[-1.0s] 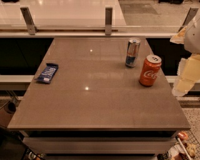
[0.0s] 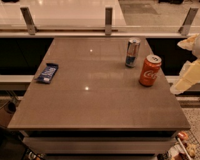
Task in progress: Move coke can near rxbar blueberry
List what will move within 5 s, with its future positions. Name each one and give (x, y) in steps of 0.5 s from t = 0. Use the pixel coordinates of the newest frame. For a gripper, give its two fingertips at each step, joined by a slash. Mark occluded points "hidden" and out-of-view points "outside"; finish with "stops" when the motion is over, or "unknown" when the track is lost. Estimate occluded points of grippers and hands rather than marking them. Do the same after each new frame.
red coke can: (150, 71) (150, 71) (150, 71) (150, 71) (150, 71) (150, 71) (148, 71) (148, 71) (147, 71) (141, 65) (125, 58)
robot gripper: (173, 91)/(178, 45) (165, 86)/(178, 47) (157, 81)/(174, 48) (151, 79)/(170, 50) (146, 80)/(165, 53) (142, 75)/(156, 56) (142, 70)/(150, 58) (141, 70)/(149, 58) (141, 70)/(149, 58) (133, 64)/(142, 53) (117, 56)/(126, 45)

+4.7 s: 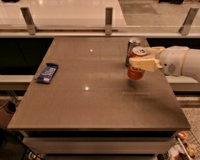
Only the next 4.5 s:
red coke can: (137, 63) (119, 56) (107, 53) (99, 53) (92, 52) (78, 57) (68, 61) (62, 65) (60, 66) (59, 65)
robot gripper: (130, 61)/(139, 50) (110, 54)/(119, 43) (98, 51)/(107, 40) (90, 51)/(98, 39) (81, 50)/(89, 38) (67, 55)/(76, 44) (58, 59)/(66, 48) (51, 63)/(59, 52) (50, 64)/(58, 54) (49, 64)/(57, 53)

